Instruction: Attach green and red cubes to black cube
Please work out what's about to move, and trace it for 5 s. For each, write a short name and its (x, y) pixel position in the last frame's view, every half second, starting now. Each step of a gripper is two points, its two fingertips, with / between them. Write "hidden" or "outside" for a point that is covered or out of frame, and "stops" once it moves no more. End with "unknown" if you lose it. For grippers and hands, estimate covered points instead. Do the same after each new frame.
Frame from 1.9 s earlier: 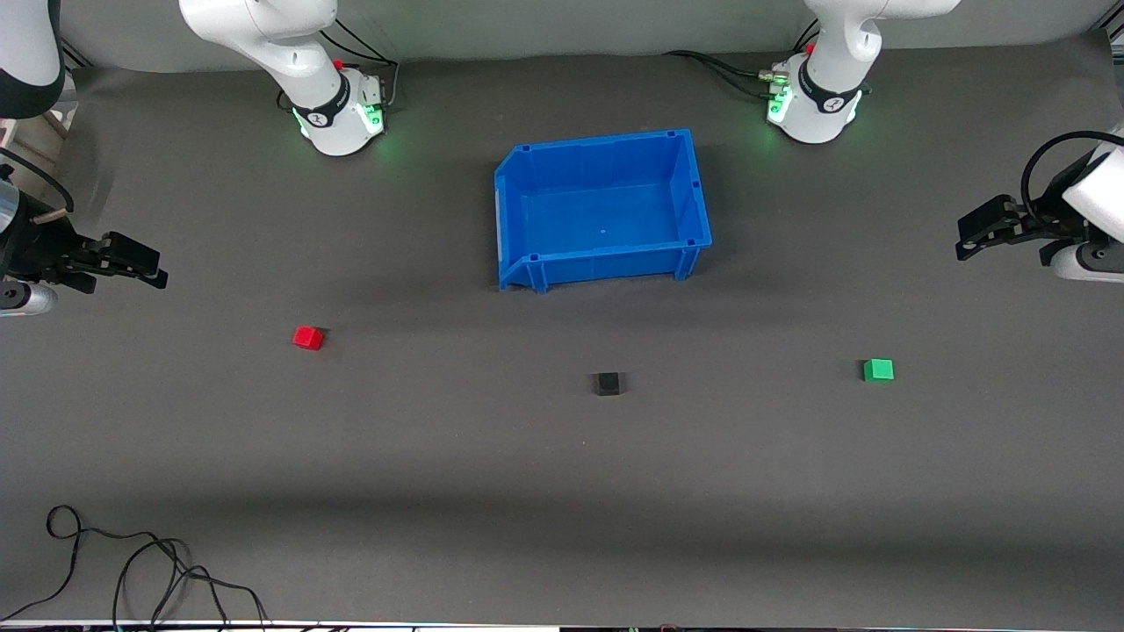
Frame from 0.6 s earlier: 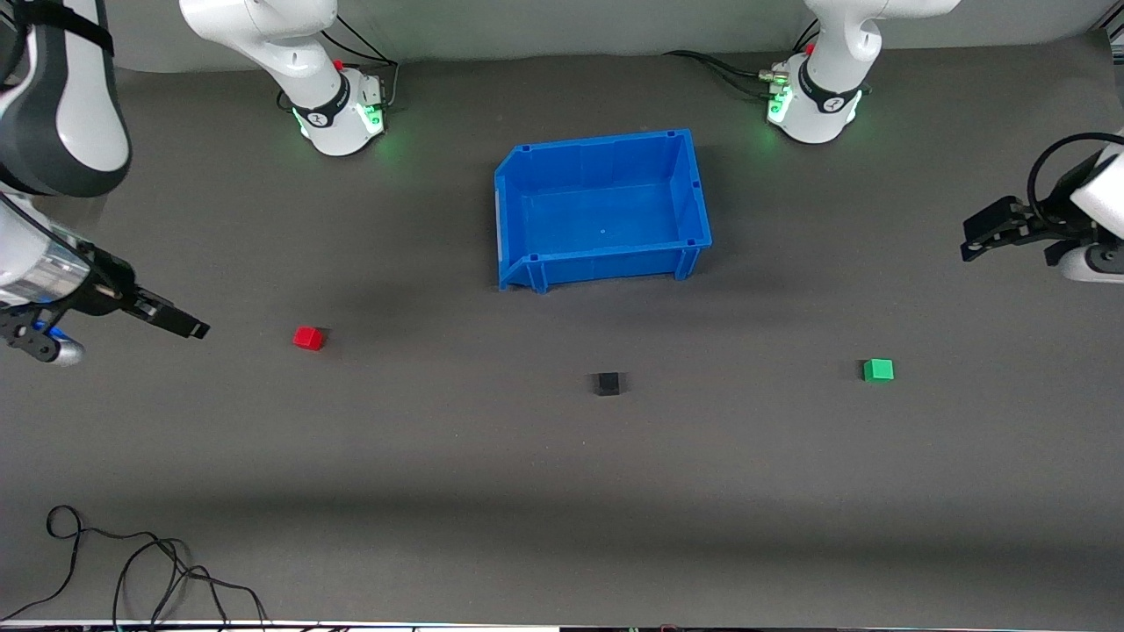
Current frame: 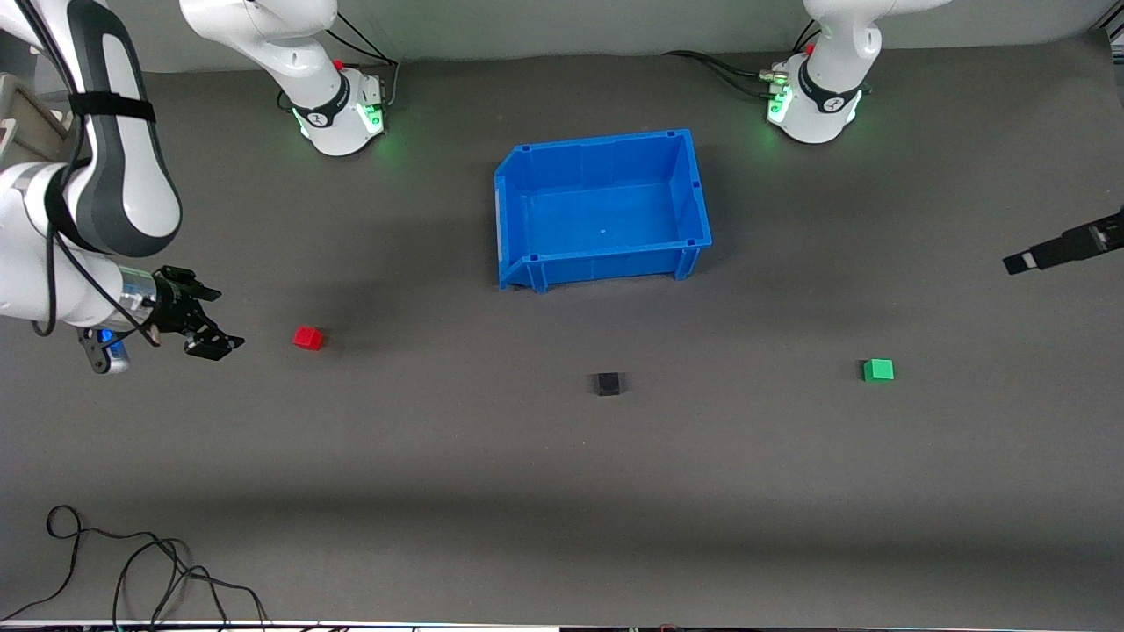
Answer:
red cube: (309, 337) (309, 337) (309, 337) (309, 337) (309, 337) (309, 337) (304, 339) (321, 342) (391, 361) (434, 373) (467, 364)
robot's left gripper: (1008, 267)/(1053, 250) (1004, 300)/(1023, 249) (979, 348)/(973, 292) (939, 375)/(923, 323) (901, 390)/(889, 342) (886, 390)/(878, 345) (883, 385)/(877, 348) (882, 387)/(878, 365) (847, 397)/(844, 379) (905, 403)/(895, 357) (891, 399)/(883, 353)
robot's right gripper: (220, 299)/(241, 342) (252, 311)/(259, 350) (284, 313)/(287, 352) (297, 318)/(301, 359) (307, 323)/(310, 352) (306, 323)/(309, 353) (298, 333)/(301, 352) (309, 333)/(312, 352) (385, 353)/(388, 373) (432, 366)/(435, 386) (462, 354)/(464, 374)

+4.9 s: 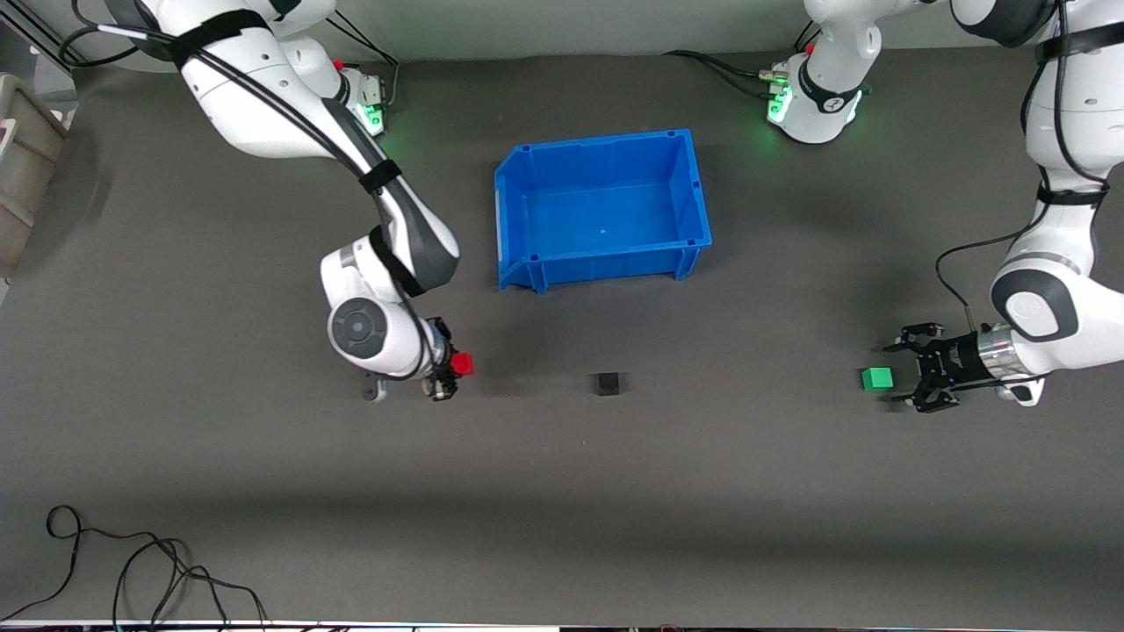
red cube: (460, 363) (500, 369) (543, 391) (568, 387) (583, 384) (585, 388) stops
green cube: (876, 377) (874, 374) (857, 390) (766, 388) (678, 383) (641, 376) (629, 383) stops
robot's left gripper: (893, 399)/(885, 353) (881, 388)/(878, 369) (864, 402)/(861, 384) (762, 402)/(763, 383) (684, 396)/(685, 378) (646, 388)/(646, 371) (633, 395)/(632, 377) (631, 408)/(628, 373) (697, 429)/(695, 380) (840, 403)/(854, 356) (934, 345)/(969, 309)
robot's right gripper: (456, 356)/(458, 375) (495, 362)/(496, 382) (541, 385)/(540, 405) (572, 377)/(572, 397) (578, 377)/(577, 396) (583, 379)/(582, 398) (585, 380)/(584, 399) (588, 378)/(587, 397) (587, 373)/(585, 409) (523, 371)/(529, 421) (381, 344)/(411, 385)

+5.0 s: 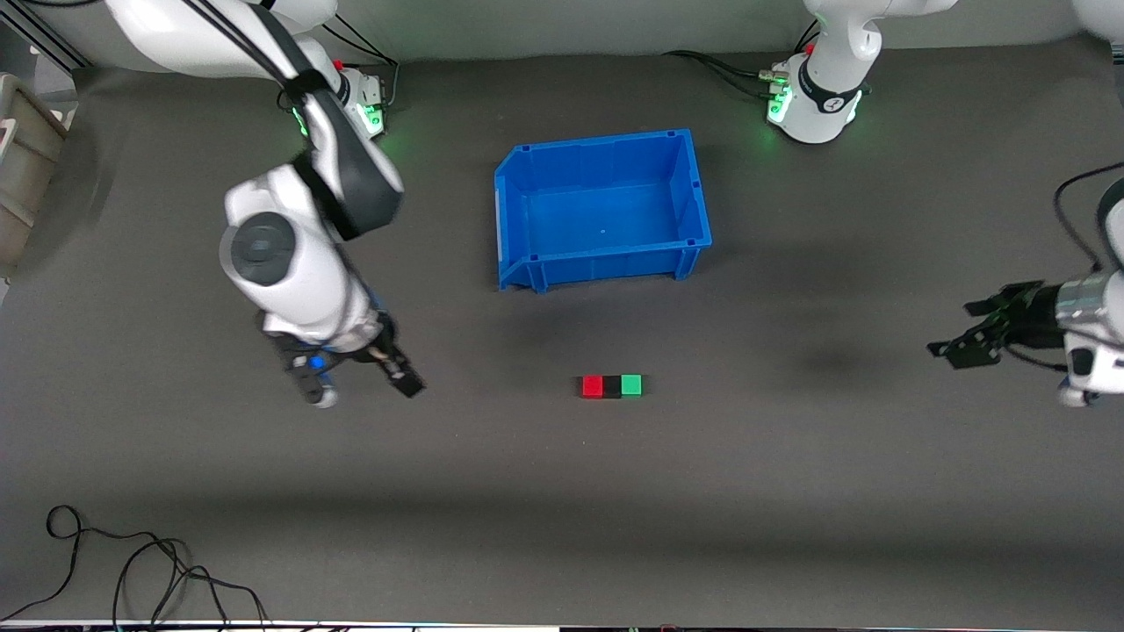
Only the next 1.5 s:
robot's left gripper: (933, 347)/(968, 310) (980, 305)/(1035, 285) (993, 277)/(1063, 270) (1007, 250)/(1084, 248)
robot's right gripper: (384, 343)/(414, 385) (232, 324)/(282, 347) (165, 292)/(222, 307) (127, 279)/(187, 292)

